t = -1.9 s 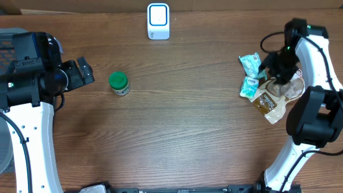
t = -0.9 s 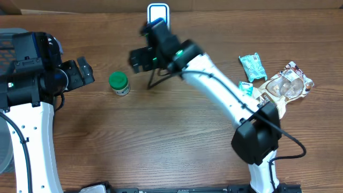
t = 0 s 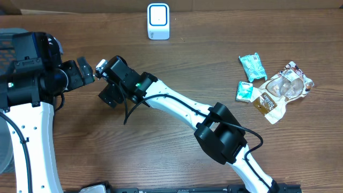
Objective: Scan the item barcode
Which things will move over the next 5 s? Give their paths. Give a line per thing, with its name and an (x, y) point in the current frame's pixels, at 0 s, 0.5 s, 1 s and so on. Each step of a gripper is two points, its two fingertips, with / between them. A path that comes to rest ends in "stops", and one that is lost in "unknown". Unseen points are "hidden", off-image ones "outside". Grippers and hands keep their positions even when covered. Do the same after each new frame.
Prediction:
white jar with green lid: hidden hidden hidden (120, 84) (120, 82) (130, 80) (158, 81) (176, 84) stops
robot's right gripper: (106, 97)/(121, 77) (108, 89)/(124, 70) (113, 82)/(130, 64) (114, 88)/(130, 71) (117, 84)/(129, 71) (126, 82)/(136, 72) (158, 78)/(172, 72) (171, 80)/(186, 79) (166, 84)/(190, 78) (167, 86)/(187, 79) (172, 83)/(189, 79)

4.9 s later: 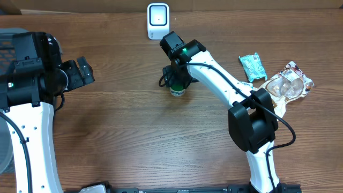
white jar with green lid: (177, 86) (179, 85) (172, 83) (163, 63) (172, 48) (169, 52) (162, 15) (159, 5) (159, 6) (159, 6) (153, 9)
robot's right gripper: (172, 83)/(189, 79) (174, 86)/(189, 83) (171, 85)/(185, 82) (159, 62)/(167, 62) (179, 42)/(182, 45) (170, 52)/(178, 51) (158, 13)/(172, 3) (156, 7)/outside (161, 11)/outside (160, 11)/outside (153, 18)/(164, 6)

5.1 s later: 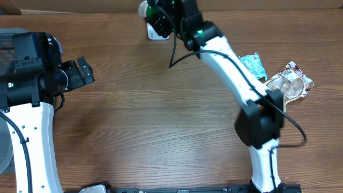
white jar with green lid: (149, 10) (165, 78) (214, 78) (231, 75) stops
robot's right gripper: (147, 22)/(158, 11) (166, 80)/(177, 73) (213, 78)/(227, 74) (219, 76)/(243, 76) (232, 43)/(264, 44) (250, 66)/(286, 64) (274, 61)/(314, 61) (252, 88)/(283, 85) (239, 108)/(267, 102) (235, 111)/(262, 106) (235, 112)/(261, 106)

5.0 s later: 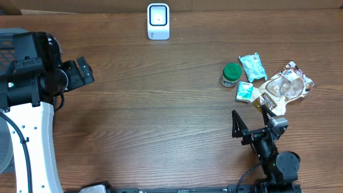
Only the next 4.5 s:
robot's left gripper: (56, 83)/(87, 71) (50, 86)/(82, 73) (65, 125)/(98, 116) (70, 109)/(103, 104) (75, 113)/(107, 111) (81, 114)/(111, 113) stops

